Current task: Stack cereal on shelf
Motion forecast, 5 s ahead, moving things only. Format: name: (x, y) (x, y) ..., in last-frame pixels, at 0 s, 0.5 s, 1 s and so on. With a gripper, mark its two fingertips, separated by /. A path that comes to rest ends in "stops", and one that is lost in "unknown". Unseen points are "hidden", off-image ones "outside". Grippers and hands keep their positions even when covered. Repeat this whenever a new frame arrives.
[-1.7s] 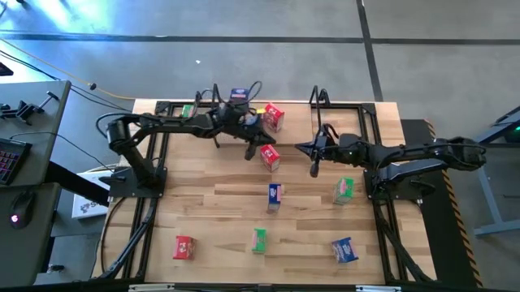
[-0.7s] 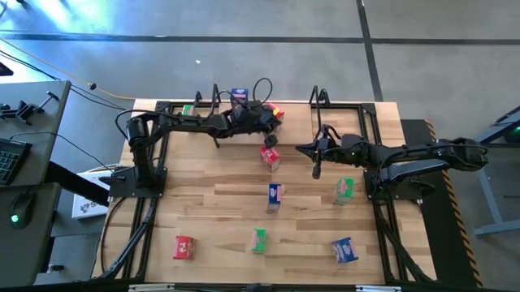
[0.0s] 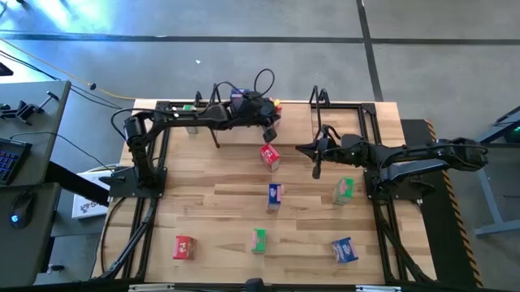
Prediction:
red cereal box: (274, 118) (273, 117) (273, 116) (272, 113) hidden hidden hidden (267, 103) stops
robot's left gripper: (280, 116)/(280, 116) (278, 111)/(278, 111) (279, 112)/(279, 112) (282, 114)/(282, 114) (283, 112)/(283, 112) (282, 106)/(282, 106) (280, 102)/(280, 102) (279, 98)/(279, 98) (260, 102)/(260, 102) (246, 112)/(246, 112) (245, 114)/(245, 114)
robot's right gripper: (295, 148)/(295, 148) (296, 146)/(296, 146) (296, 146)/(296, 146) (295, 146)/(295, 146) (295, 147)/(295, 147) (295, 147)/(295, 147) (295, 147)/(295, 147) (295, 147)/(295, 147) (291, 127)/(291, 127) (276, 111)/(276, 111) (277, 103)/(277, 103)

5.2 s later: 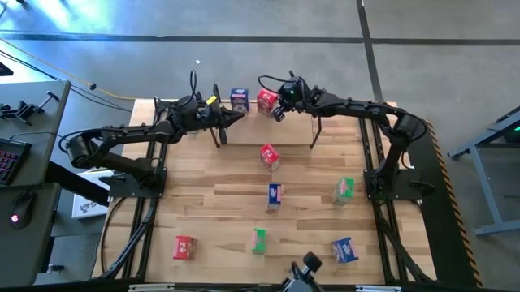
robot's left gripper: (245, 114)/(245, 114) (245, 115)/(245, 115) (245, 115)/(245, 115) (245, 116)/(245, 116) (245, 116)/(245, 116) (246, 121)/(246, 121) (247, 126)/(247, 126) stops
robot's right gripper: (278, 99)/(278, 99) (275, 96)/(275, 96) (277, 96)/(277, 96) (273, 96)/(273, 96) (275, 91)/(275, 91) (285, 107)/(285, 107) (299, 137)/(299, 137) (325, 167)/(332, 163) (339, 186)/(354, 186) (338, 189)/(352, 191) (339, 188)/(349, 190)

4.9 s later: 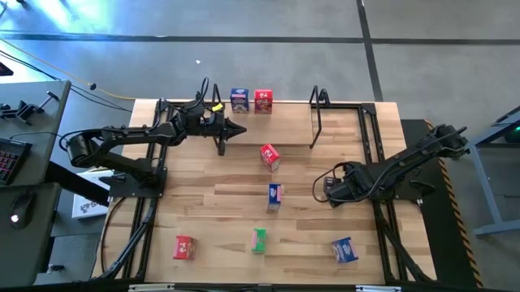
green cereal box: hidden hidden (299, 136) (288, 100) stops
robot's left gripper: (247, 130)/(247, 130) (247, 130)/(247, 130) (247, 130)/(247, 130) (247, 130)/(247, 130) (247, 130)/(247, 130) (247, 130)/(247, 130) (247, 130)/(247, 130) (246, 131)/(246, 131) (248, 141)/(248, 141) (261, 153)/(259, 159) (276, 149)/(270, 162)
robot's right gripper: (338, 189)/(350, 190) (333, 186)/(340, 186) (303, 139)/(308, 134) (289, 106)/(290, 99) (291, 106)/(292, 100) (288, 105)/(289, 94) (283, 96)/(284, 84) (289, 96)/(289, 96) (287, 127)/(287, 127) (291, 147)/(291, 147) (291, 164)/(291, 164)

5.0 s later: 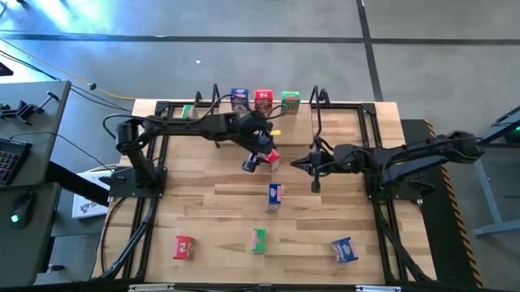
red cereal box: (270, 157) (269, 158) (269, 158) (267, 149) (266, 135) (263, 112) stops
robot's left gripper: (276, 149)/(270, 162) (276, 150)/(269, 162) (273, 150)/(268, 161) (269, 147)/(265, 155) (268, 120)/(266, 129) (262, 101)/(262, 110) (263, 100)/(263, 111) (264, 99)/(263, 110) (277, 113)/(277, 114) (277, 108)/(277, 108) (265, 111)/(266, 111)
robot's right gripper: (291, 164)/(291, 164) (292, 172)/(292, 172) (292, 172)/(292, 172) (292, 172)/(292, 172) (292, 173)/(292, 173) (292, 173)/(292, 173) (292, 173)/(292, 173) (292, 173)/(292, 173) (292, 165)/(292, 165) (292, 149)/(292, 149) (283, 126)/(283, 126)

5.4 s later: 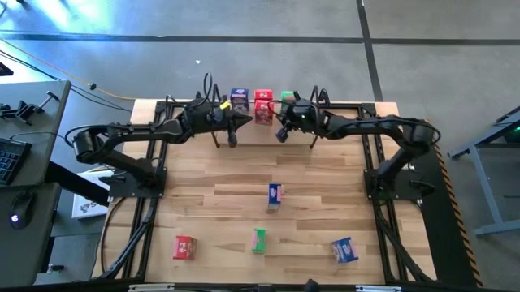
blue cereal box: (275, 197) (275, 197) (275, 197) (275, 197) (275, 197) (275, 197) (273, 192) (270, 186) (267, 184) stops
robot's left gripper: (253, 118)/(253, 119) (252, 120)/(252, 121) (252, 120)/(252, 121) (253, 123)/(253, 123) (259, 144)/(259, 144) (256, 164)/(256, 164) (259, 162)/(259, 162) (259, 167)/(259, 168) (262, 172)/(259, 180) (266, 171)/(263, 185) (270, 175)/(265, 188)
robot's right gripper: (276, 116)/(276, 116) (274, 113)/(274, 113) (273, 109)/(273, 109) (279, 104)/(279, 104) (286, 145)/(286, 144) (282, 201)/(282, 201) (278, 201)/(278, 201) (278, 186)/(279, 185) (277, 185)/(277, 185) stops

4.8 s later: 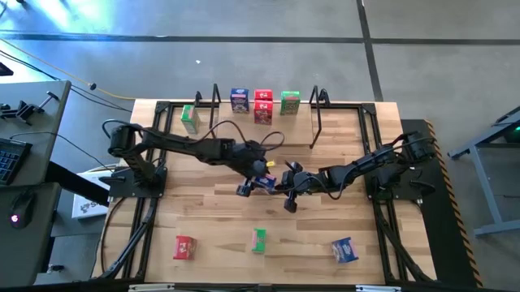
blue cereal box: (264, 183) (265, 183) (256, 165) (238, 116) stops
robot's left gripper: (270, 174)/(265, 187) (269, 176)/(265, 186) (260, 156)/(257, 166) (239, 113)/(240, 123) (240, 109)/(241, 118) (240, 104)/(240, 115) (239, 100)/(240, 112) (229, 104)/(230, 108) (233, 107)/(233, 108) (230, 99)/(231, 100) (228, 102)/(228, 104)

